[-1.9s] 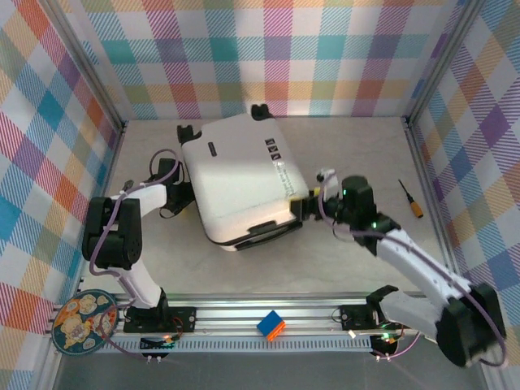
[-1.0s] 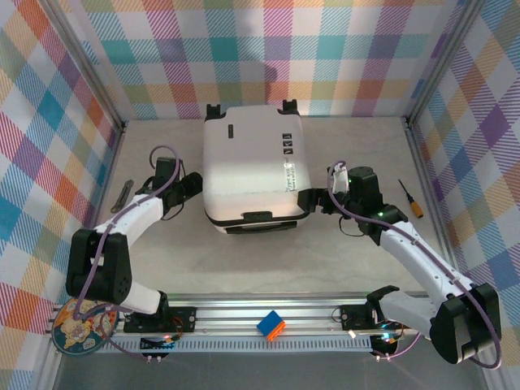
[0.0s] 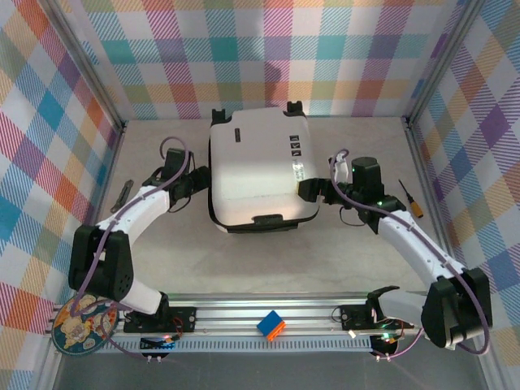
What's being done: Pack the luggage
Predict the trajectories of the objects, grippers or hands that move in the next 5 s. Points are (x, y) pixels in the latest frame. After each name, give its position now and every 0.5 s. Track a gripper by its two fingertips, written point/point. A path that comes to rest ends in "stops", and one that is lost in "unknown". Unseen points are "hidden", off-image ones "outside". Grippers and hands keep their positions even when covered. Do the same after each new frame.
white hard-shell suitcase: (262, 169) (257, 173) (252, 175) (252, 175) (252, 175) (257, 174) (259, 170) (256, 167) (251, 164) (245, 162) (245, 163)
robot's left gripper: (192, 185)/(209, 177) (196, 154)/(212, 147) (198, 123)/(214, 116) (157, 168)/(176, 158) (161, 204)/(179, 194) (174, 206)/(191, 197) (174, 176)/(191, 168) (172, 167)/(189, 159) (166, 169)/(183, 160) (171, 166)/(187, 157) (167, 182)/(184, 173)
robot's right gripper: (297, 187)/(316, 187) (274, 223)/(294, 217) (246, 225)/(266, 213) (305, 168)/(330, 166) (316, 142)/(338, 146) (312, 148)/(332, 152) (311, 165)/(331, 168) (299, 161)/(320, 164) (292, 145)/(310, 148) (281, 138)/(296, 136) (288, 186)/(306, 180)

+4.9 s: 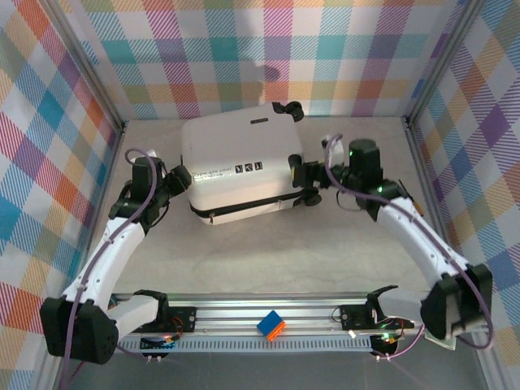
white hard-shell suitcase: (245, 163) (245, 163) (245, 163) (245, 163) (245, 163) (245, 163) (245, 163) (239, 164) (232, 166) stops
robot's left gripper: (167, 182)/(184, 173) (190, 169)/(209, 164) (240, 146)/(260, 146) (296, 131)/(314, 132) (336, 141)/(353, 143) (325, 156)/(343, 160) (316, 156)/(334, 162) (308, 160)/(326, 166) (300, 160)/(318, 165) (284, 149)/(305, 154) (271, 147)/(293, 152)
robot's right gripper: (292, 171)/(311, 165) (282, 224)/(297, 218) (275, 213)/(286, 209) (277, 209)/(278, 208) (279, 209)/(279, 209) (279, 209)/(279, 209) (292, 207)/(292, 207) (315, 197)/(316, 197) (303, 214)/(305, 213) (285, 216)/(292, 212) (278, 209)/(283, 206)

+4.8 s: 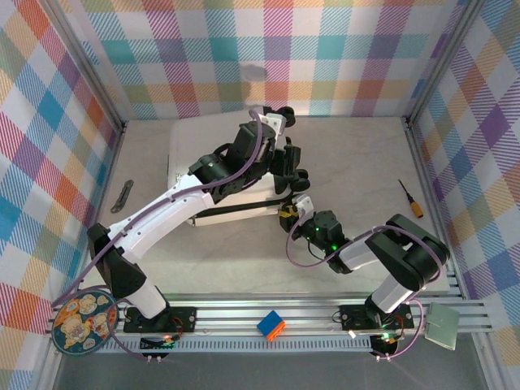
robot's left gripper: (272, 146)/(294, 150) (280, 148)/(301, 152) (310, 142)/(329, 146) (314, 155)/(332, 159) (305, 158)/(323, 162) (303, 158)/(320, 162) (304, 158)/(320, 161) (302, 155)/(318, 157) (300, 157)/(316, 160) (282, 165)/(301, 169) (184, 177)/(206, 170)
robot's right gripper: (280, 212)/(286, 208) (280, 206)/(280, 206) (282, 207)/(282, 207) (285, 207)/(285, 207) (291, 205)/(291, 205) (303, 197)/(303, 197) (305, 184)/(305, 183) (304, 168)/(304, 168) (319, 132)/(319, 132) (322, 132)/(327, 131) (313, 135)/(328, 132)

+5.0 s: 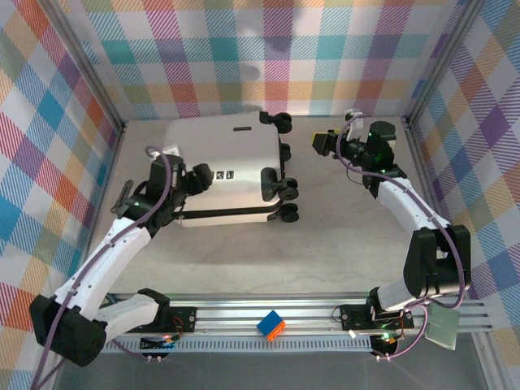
white hard-shell suitcase: (223, 169) (227, 166) (232, 164) (236, 161) (256, 156) (258, 158) (255, 158) (247, 158) stops
robot's left gripper: (182, 177)/(204, 170) (154, 187)/(177, 173) (157, 180)/(177, 165) (171, 157)/(187, 145) (196, 129)/(211, 120) (185, 131)/(205, 122) (207, 175)/(229, 171) (211, 188)/(235, 186) (234, 208)/(259, 207) (247, 202)/(275, 201) (254, 194)/(268, 193)
robot's right gripper: (312, 135)/(327, 133) (286, 154)/(298, 153) (267, 155)/(280, 154) (270, 178)/(285, 175) (261, 209)/(276, 204) (270, 209)/(291, 201) (274, 212)/(284, 208) (250, 216)/(263, 208) (296, 205)/(314, 200) (295, 217)/(313, 213) (294, 221)/(308, 216)

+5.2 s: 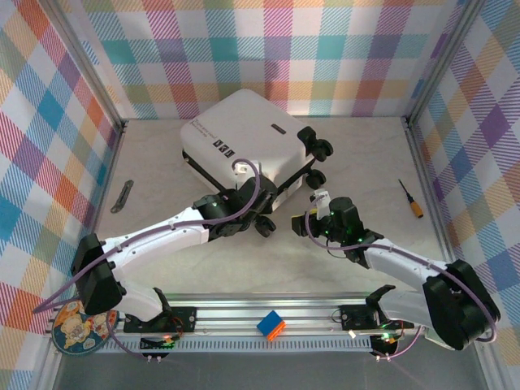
robot's left gripper: (253, 190)/(264, 189) (244, 197)/(272, 198) (255, 203)/(273, 204) (243, 198)/(257, 201) (217, 195)/(239, 199) (226, 192)/(252, 195) (236, 196)/(262, 197) (242, 199)/(268, 200) (240, 197)/(260, 197) (239, 196)/(258, 196) (236, 193)/(253, 192)
robot's right gripper: (292, 218)/(305, 213) (288, 212)/(302, 206) (289, 212)/(303, 205) (287, 211)/(300, 204) (276, 207)/(287, 201) (271, 200)/(280, 194) (275, 197)/(275, 197) (274, 199)/(274, 199) (274, 200)/(274, 199) (286, 190)/(286, 189) (302, 180)/(302, 180)

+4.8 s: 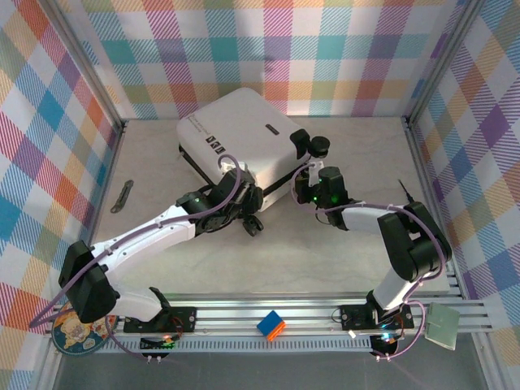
robot's left gripper: (236, 193)/(254, 193) (235, 193)/(252, 192) (231, 194)/(247, 194) (205, 188)/(222, 187) (187, 179)/(212, 179) (187, 185)/(212, 184) (189, 199)/(205, 199) (194, 197)/(206, 197) (191, 193)/(205, 193) (183, 177)/(207, 177) (199, 181)/(226, 180)
robot's right gripper: (298, 181)/(299, 181) (307, 176)/(307, 176) (312, 176)/(312, 176) (299, 199)/(299, 199) (286, 210)/(286, 210) (290, 213)/(290, 213) (292, 214)/(292, 214) (303, 206)/(303, 206) (303, 191)/(303, 191) stops

